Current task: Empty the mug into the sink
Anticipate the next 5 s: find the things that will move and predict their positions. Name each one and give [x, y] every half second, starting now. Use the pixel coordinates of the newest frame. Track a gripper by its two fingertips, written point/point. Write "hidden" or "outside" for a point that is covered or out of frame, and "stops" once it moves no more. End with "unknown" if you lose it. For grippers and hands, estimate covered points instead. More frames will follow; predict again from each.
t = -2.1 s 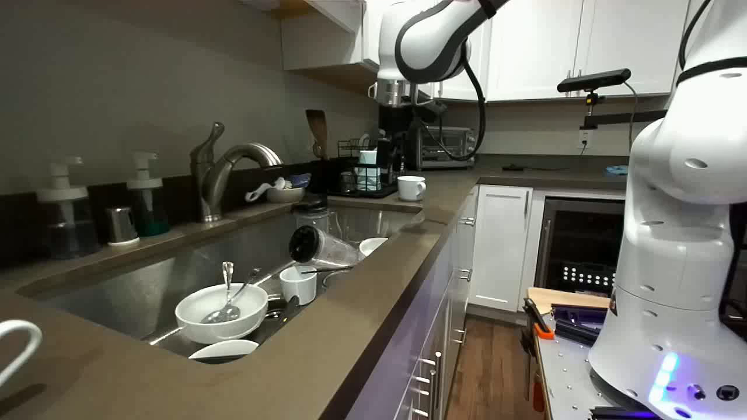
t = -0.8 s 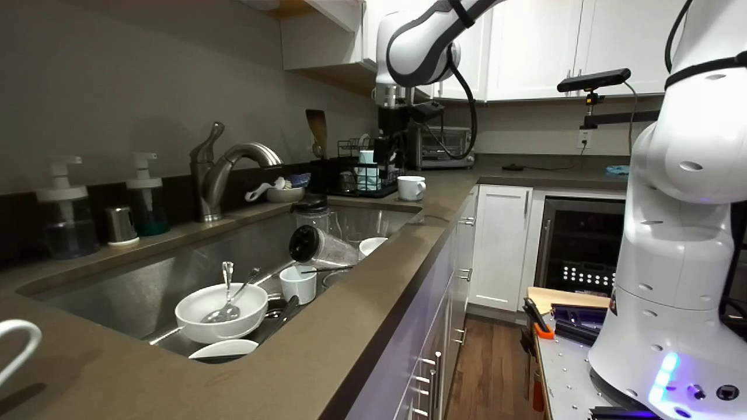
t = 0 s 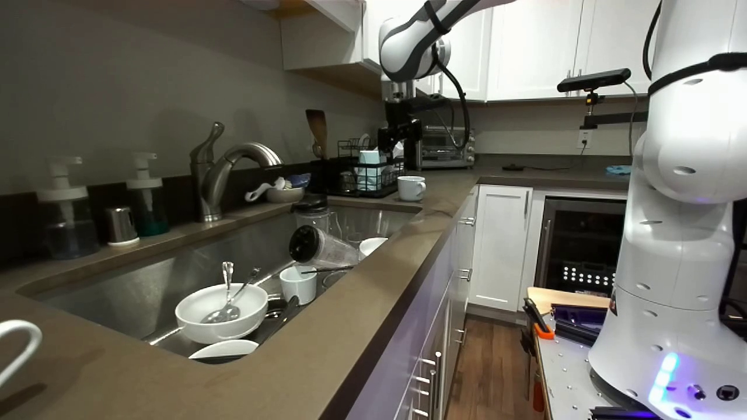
gripper: [412, 157]/[391, 165] [433, 155]/[408, 160] [431, 166]/[405, 168] [423, 177]/[397, 178] [425, 173]/[399, 175] [432, 172]/[407, 175] [432, 174]/[407, 177] [432, 175]/[407, 178] [435, 180]/[410, 183] [432, 170]/[406, 173] [432, 170]/[406, 172]

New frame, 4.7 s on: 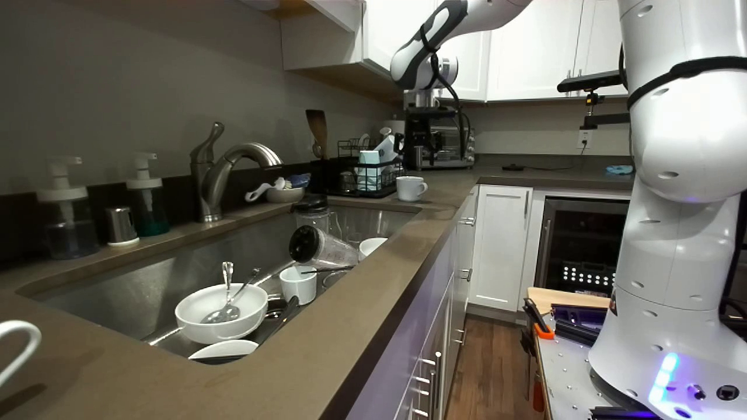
gripper: [430, 166]/[405, 168] [435, 176]/[409, 178] [437, 183]/[412, 185] [434, 190]/[412, 192] [430, 193]/[409, 196] [425, 195]/[407, 198] [424, 194]/[407, 196] [423, 195]/[409, 197] [423, 192]/[411, 193] stops

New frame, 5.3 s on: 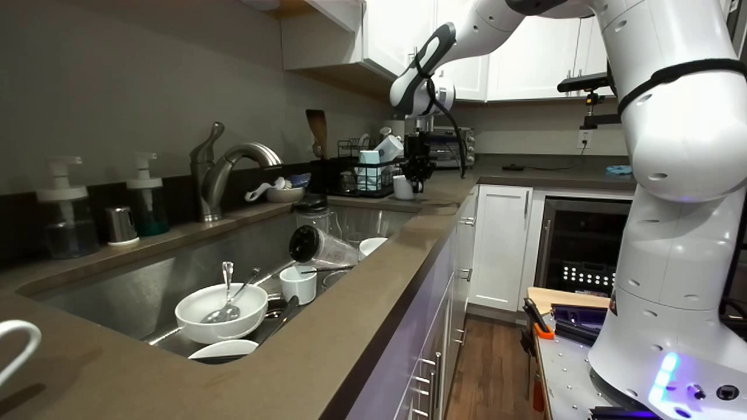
white mug: [406, 187] [409, 188] [413, 189] [406, 187] [397, 187] [389, 192] [382, 198] [377, 203] [370, 199] [362, 195] [357, 191]
gripper: [420, 193]/[416, 194] [423, 193]/[420, 194] [429, 194]/[426, 195] [424, 192]/[421, 193] [417, 192]/[414, 192] [406, 196]/[404, 196] [405, 201]/[403, 202] [402, 205]/[400, 206] [387, 204]/[387, 206] [378, 190]/[380, 193] [374, 178]/[377, 182]

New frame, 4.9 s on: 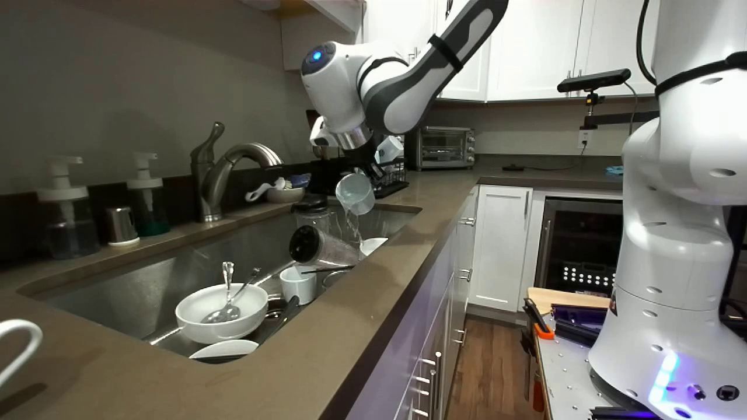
white mug: [356, 192] [360, 185] [365, 179] [370, 176] [373, 174] [373, 177] [372, 189] [379, 188] [384, 186] [386, 182] [388, 178]
gripper: [374, 181]/[377, 185] [376, 170]/[380, 173] [382, 159]/[386, 163] [387, 151]/[392, 156] [389, 150]/[393, 154] [389, 152]/[393, 157] [389, 167]/[393, 172] [397, 172]/[400, 176] [405, 175]/[408, 179] stops

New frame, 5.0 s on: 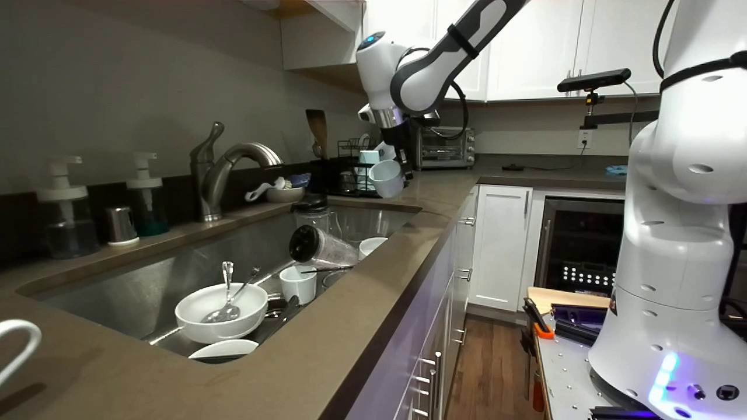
white mug: [388, 178] [392, 180] [395, 182] [396, 185] [398, 187] [399, 188] [401, 188] [408, 187] stops
gripper: [409, 175]/[409, 178] [414, 177]/[414, 180] [415, 184]/[415, 186] [415, 184]/[415, 187] [417, 186]/[416, 189] [419, 190]/[418, 192] [419, 191]/[417, 193] [427, 190]/[425, 192] stops

